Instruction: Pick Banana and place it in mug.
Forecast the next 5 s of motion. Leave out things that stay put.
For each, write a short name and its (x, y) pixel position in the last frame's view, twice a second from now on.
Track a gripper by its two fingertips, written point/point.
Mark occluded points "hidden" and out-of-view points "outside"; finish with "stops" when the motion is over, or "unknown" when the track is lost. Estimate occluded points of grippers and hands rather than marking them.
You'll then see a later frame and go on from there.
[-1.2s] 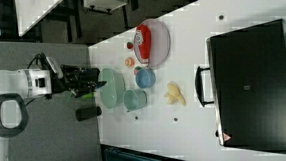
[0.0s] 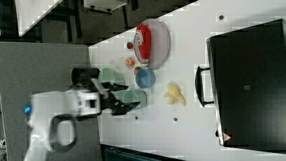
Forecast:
yellow peeled toy banana: (175, 94) (175, 94) (175, 94) (172, 92) (169, 90) (155, 91) (131, 95) (107, 99) (96, 107) (97, 112) (118, 106)
robot gripper: (140, 103)/(128, 87) (158, 103)/(147, 89) (177, 103)/(166, 90) (178, 99)/(169, 89) (174, 93)/(166, 87) (160, 93)/(153, 88) (136, 98)/(129, 92) (111, 102)/(104, 96) (100, 109)/(94, 103) (101, 115)/(96, 108) (121, 111)/(116, 103)

